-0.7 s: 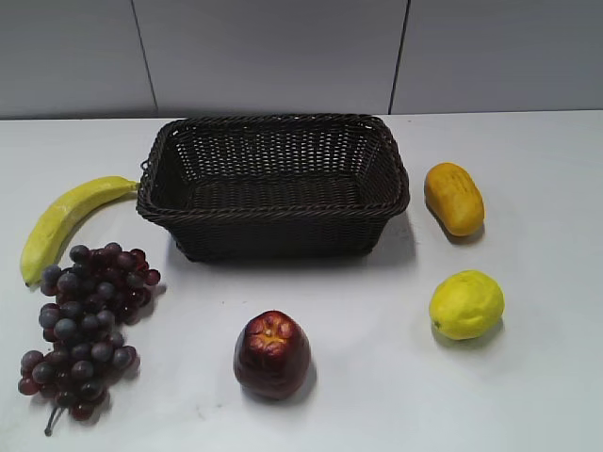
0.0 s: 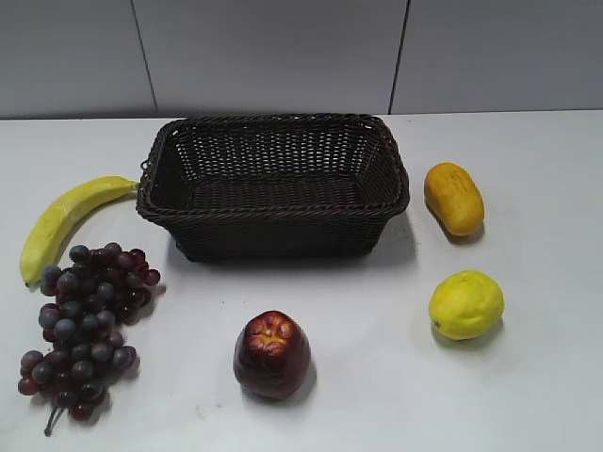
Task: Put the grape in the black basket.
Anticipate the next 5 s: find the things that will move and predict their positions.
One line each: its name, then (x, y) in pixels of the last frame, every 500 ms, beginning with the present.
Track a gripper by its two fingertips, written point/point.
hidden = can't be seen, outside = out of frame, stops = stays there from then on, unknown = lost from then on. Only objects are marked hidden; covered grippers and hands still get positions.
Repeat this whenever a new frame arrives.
bunch of dark purple grapes: (87, 329) (87, 329) (87, 329) (88, 329) (85, 327) (72, 293) (85, 218) (151, 161) (218, 104) (240, 135) (258, 170)
robot's left gripper: outside outside outside (51, 285)/(106, 300) (71, 325)/(118, 338) (77, 314)/(104, 321) (45, 116)/(75, 126) outside (221, 76)/(247, 86) (230, 126)/(270, 143) (216, 78)/(263, 97)

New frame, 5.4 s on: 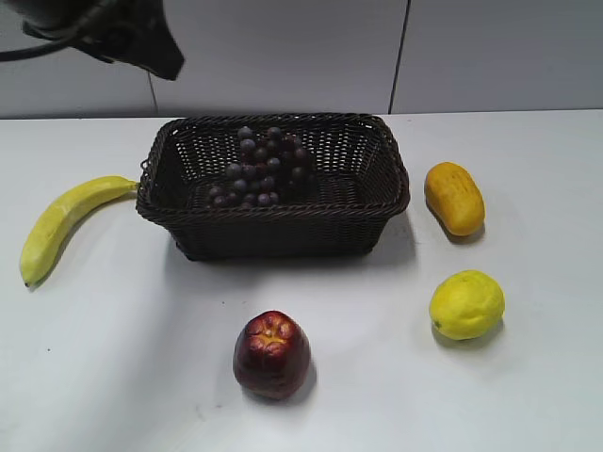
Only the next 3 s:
robot's left gripper: (128, 52)/(180, 70) outside outside outside outside outside outside

